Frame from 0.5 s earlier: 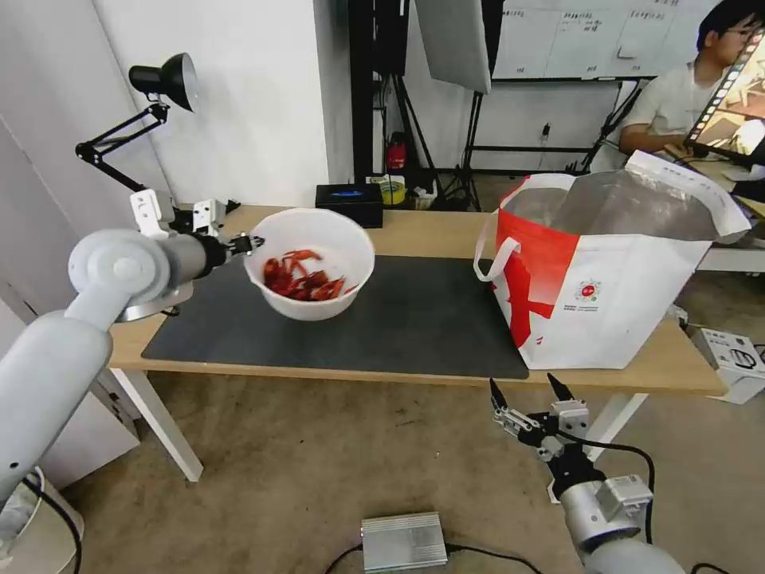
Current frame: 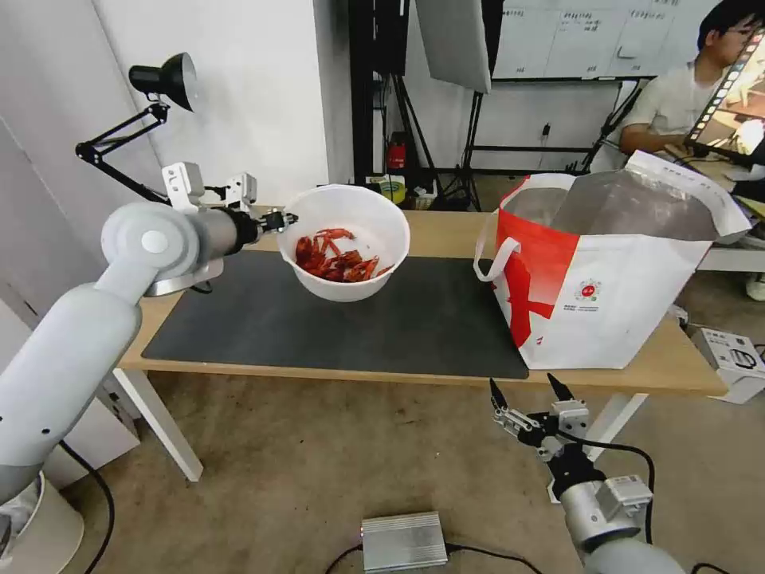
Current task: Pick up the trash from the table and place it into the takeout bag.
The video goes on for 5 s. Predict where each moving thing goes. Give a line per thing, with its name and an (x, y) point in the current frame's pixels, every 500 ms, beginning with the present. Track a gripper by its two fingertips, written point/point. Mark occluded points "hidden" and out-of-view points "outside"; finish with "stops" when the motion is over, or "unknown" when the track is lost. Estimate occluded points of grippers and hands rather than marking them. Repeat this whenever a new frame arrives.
white plastic bowl of crayfish shells: (343, 242) (383, 216) (424, 191) (464, 166) (503, 158) (546, 148) (587, 150) (601, 162) (583, 201) (559, 245) (558, 250)
robot's left gripper: (295, 216)/(295, 216) (339, 202)/(339, 201) (371, 175)/(371, 175) (403, 155)/(403, 155) (435, 147)/(435, 147) (472, 136)/(472, 136) (510, 138)/(510, 137) (527, 149)/(527, 149) (524, 165)/(525, 165) (521, 162)/(544, 151) (500, 171)/(555, 146)

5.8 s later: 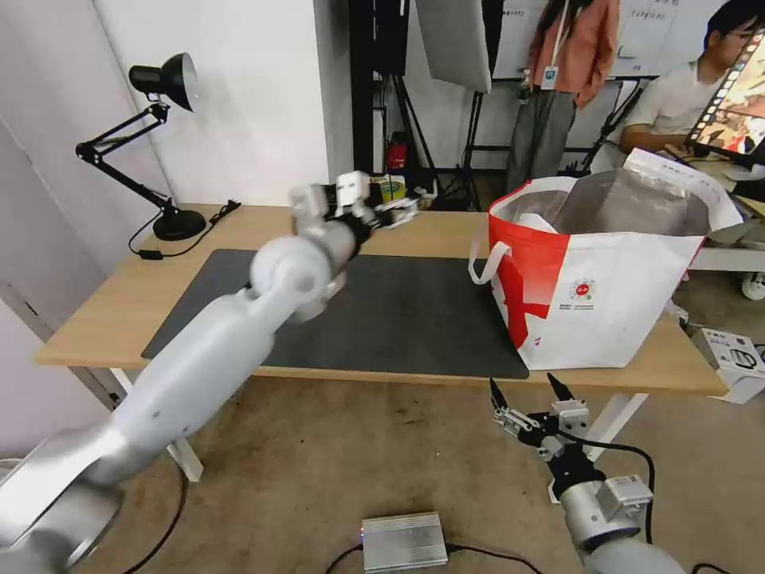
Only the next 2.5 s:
robot's left gripper: (363, 207)/(410, 201) (272, 245)/(319, 249) (208, 290)/(260, 294) (190, 338)/(243, 339) (184, 348)/(237, 347) (184, 359)/(238, 357)

